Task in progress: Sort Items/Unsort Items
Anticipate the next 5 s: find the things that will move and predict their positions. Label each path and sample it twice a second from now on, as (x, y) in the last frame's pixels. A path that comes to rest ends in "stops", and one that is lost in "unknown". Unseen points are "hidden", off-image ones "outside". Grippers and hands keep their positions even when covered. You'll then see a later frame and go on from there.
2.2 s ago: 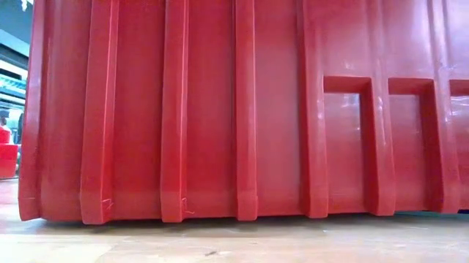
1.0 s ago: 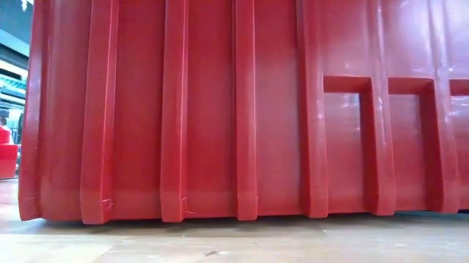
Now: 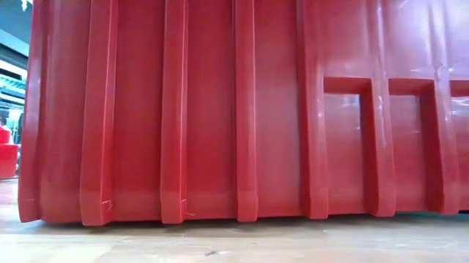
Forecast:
red ribbed plastic bin: (245, 110) (242, 111) (240, 112) (237, 112) (235, 111) (233, 110) stops

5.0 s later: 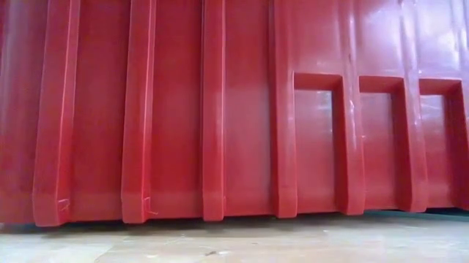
red ribbed plastic bin: (230, 108) (230, 108) (231, 109) (233, 106) (247, 102) (257, 101) (257, 100) (255, 99) (255, 99) (253, 100) (249, 100)

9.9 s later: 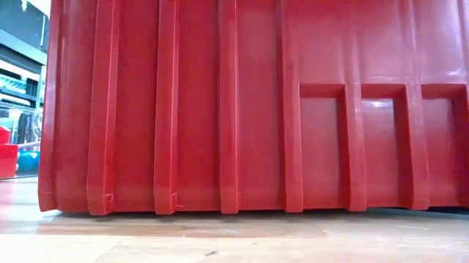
red ribbed plastic bin: (255, 105) (255, 105) (255, 105) (255, 105) (243, 109) (237, 110) (236, 111) (240, 111) stops

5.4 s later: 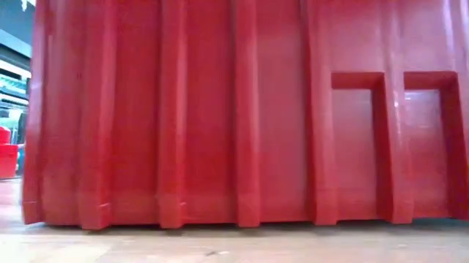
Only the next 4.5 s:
red ribbed plastic bin: (247, 112) (248, 113) (238, 121) (233, 128) stops

